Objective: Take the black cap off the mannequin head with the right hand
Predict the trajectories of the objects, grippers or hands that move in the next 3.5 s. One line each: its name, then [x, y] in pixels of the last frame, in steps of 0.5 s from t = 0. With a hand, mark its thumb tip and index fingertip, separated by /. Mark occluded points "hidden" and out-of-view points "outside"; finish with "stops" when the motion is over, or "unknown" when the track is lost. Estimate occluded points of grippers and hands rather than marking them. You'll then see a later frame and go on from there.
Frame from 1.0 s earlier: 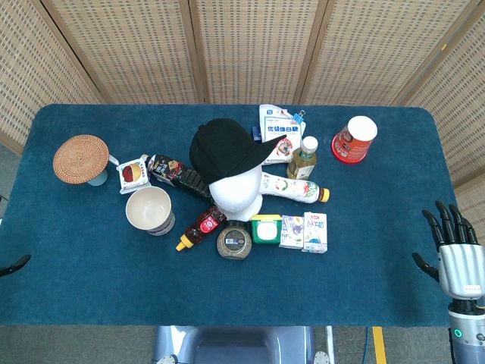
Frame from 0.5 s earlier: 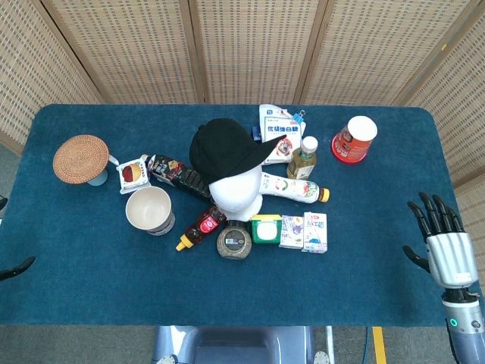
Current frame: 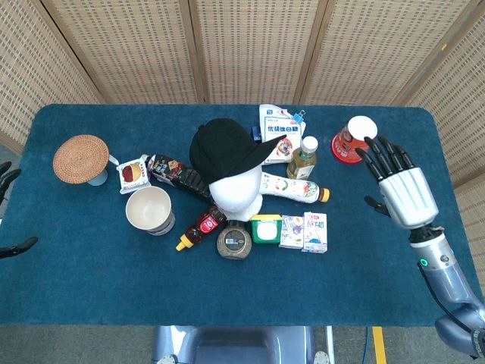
black cap: [231, 150] [231, 150] [231, 150] [231, 148] [224, 134] [272, 92] [352, 108] [375, 140]
left robot hand: [37, 238]/[20, 171] [34, 229]/[18, 158] [29, 224]/[12, 152] [20, 219]/[2, 152] [17, 219]/[0, 153] [12, 220]/[0, 155] [15, 224]/[0, 159] [20, 228]/[0, 164]
right robot hand: [366, 198]/[357, 149] [322, 176]/[307, 132] [285, 165]/[268, 129] [272, 155]/[262, 136] [268, 146]/[261, 132] [318, 114]/[316, 99] [386, 132]/[388, 116] [398, 173]/[399, 158]

